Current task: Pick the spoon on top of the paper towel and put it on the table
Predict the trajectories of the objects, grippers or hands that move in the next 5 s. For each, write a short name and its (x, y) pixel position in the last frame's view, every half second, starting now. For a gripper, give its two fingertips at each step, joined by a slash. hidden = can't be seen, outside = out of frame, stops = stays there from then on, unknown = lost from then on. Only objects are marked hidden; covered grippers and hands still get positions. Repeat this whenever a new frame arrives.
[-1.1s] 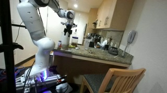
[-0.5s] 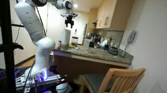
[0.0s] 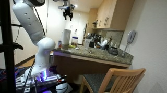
small metal spoon: (66, 29) (66, 29) (66, 29) (66, 29) (66, 29) (66, 29) (68, 28) (71, 26) (75, 24) (78, 25) (81, 28)
black two-finger gripper: (66, 20)/(71, 21) (62, 21)/(68, 22) (62, 24)/(67, 25) (63, 28)/(68, 28) (63, 29)/(67, 29) (64, 29)/(66, 30) (66, 28)/(68, 29) (69, 26)/(71, 26) (73, 24)/(74, 24) (76, 25)/(77, 25) (79, 28)/(80, 28)

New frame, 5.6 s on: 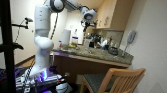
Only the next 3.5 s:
small metal spoon: (85, 32) (84, 32) (84, 33) (85, 34) (85, 35) (86, 36) (86, 37) (86, 38)
black two-finger gripper: (83, 32)/(84, 32) (83, 32)/(84, 32) (83, 33)/(84, 33) (83, 34)/(84, 34) (84, 35)/(85, 35) (84, 36)/(85, 36) (85, 36)/(86, 37) (85, 37)/(86, 38)

